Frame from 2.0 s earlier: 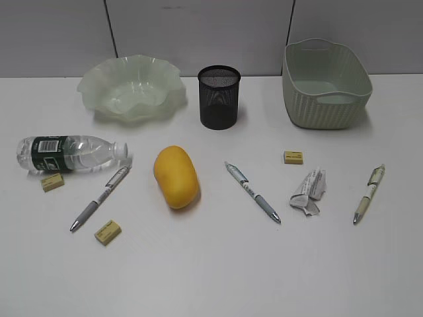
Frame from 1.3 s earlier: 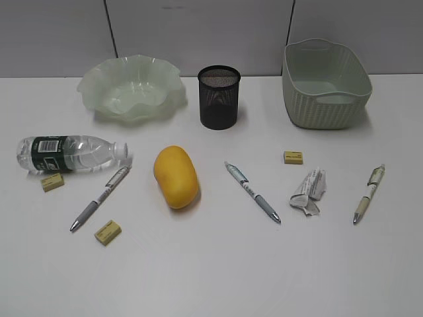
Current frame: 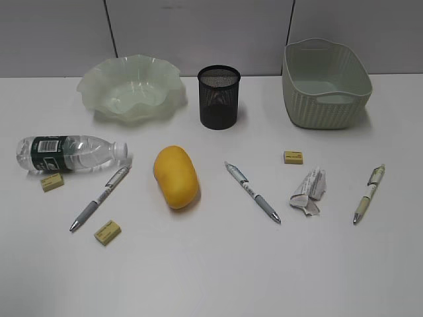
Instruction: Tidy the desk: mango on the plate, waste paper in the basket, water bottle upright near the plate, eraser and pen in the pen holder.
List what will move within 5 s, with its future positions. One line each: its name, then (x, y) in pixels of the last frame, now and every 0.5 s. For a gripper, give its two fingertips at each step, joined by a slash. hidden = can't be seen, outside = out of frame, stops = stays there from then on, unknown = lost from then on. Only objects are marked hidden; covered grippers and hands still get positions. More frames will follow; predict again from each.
yellow mango: (176, 177) (176, 177) (176, 177) (176, 177) (176, 177) (176, 177) (177, 177) (172, 177) (165, 178) (147, 136) (128, 95)
robot's left gripper: outside outside outside (30, 164)/(76, 155) (113, 164)/(153, 154) (141, 171)/(179, 162) (155, 177)/(191, 165) (159, 185)/(193, 173) (149, 180)/(183, 173) (136, 173)/(173, 171) (130, 102)/(166, 100)

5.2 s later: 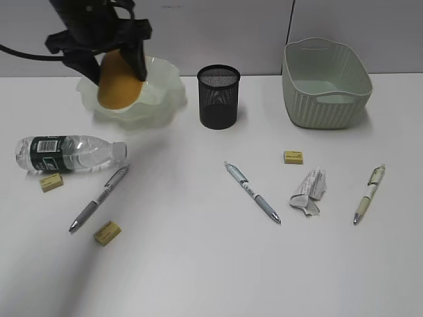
yellow mango: (121, 79) (122, 78) (122, 77) (124, 84) (126, 89) (130, 91) (136, 89) (138, 86) stops
robot's left gripper: (99, 80)/(135, 75) (90, 60)/(121, 54) (107, 68)/(135, 63) (112, 82)/(139, 77) (114, 87)/(140, 82) (113, 85)/(140, 83) (118, 83)/(148, 81) (107, 74)/(137, 72) (61, 84)/(94, 83) (27, 48)/(58, 44) outside

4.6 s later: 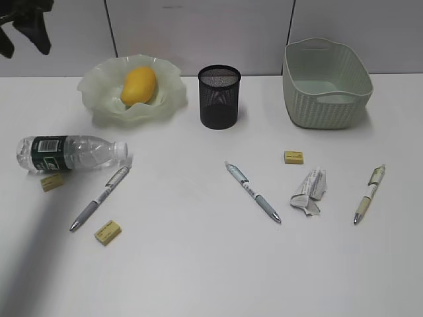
robot's left gripper: (9, 50)/(41, 48) outside outside stops
robot's right gripper: outside outside outside outside outside outside outside outside outside (339, 92)/(377, 95) (299, 140)/(333, 143)

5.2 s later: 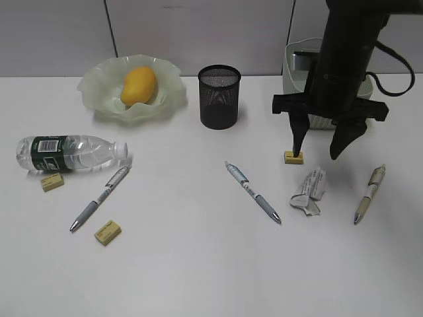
crumpled white paper: (309, 192) (309, 192) (313, 189) (300, 159) (298, 106) (311, 64) (328, 70) (329, 86) (327, 94) stops
robot's right gripper: (295, 150)/(329, 153) (294, 179)/(327, 182) (300, 188)/(317, 189) (299, 171)/(302, 171) (276, 97)/(279, 97) (321, 42)/(324, 43) (336, 53)/(342, 54) (330, 54)/(362, 53) (363, 36)/(392, 32) (401, 18)/outside outside

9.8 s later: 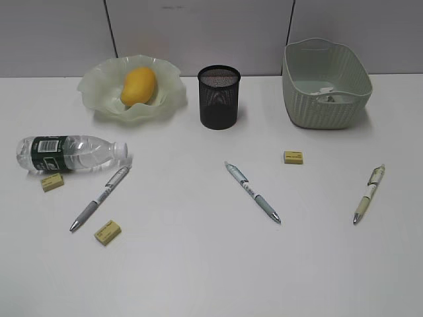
clear water bottle with green label: (70, 153) (70, 153) (70, 153) (70, 153) (70, 153) (68, 154) (69, 155) (70, 155) (76, 154) (80, 152) (82, 137)
robot's left gripper: outside outside (1, 87)/(11, 112) (48, 114)/(51, 139) (68, 125)/(69, 146) (80, 145)/(76, 167) (84, 149)/(81, 170) (88, 150)/(86, 169) (91, 148)/(91, 167) (98, 148)/(99, 165) (99, 130)/(102, 146)

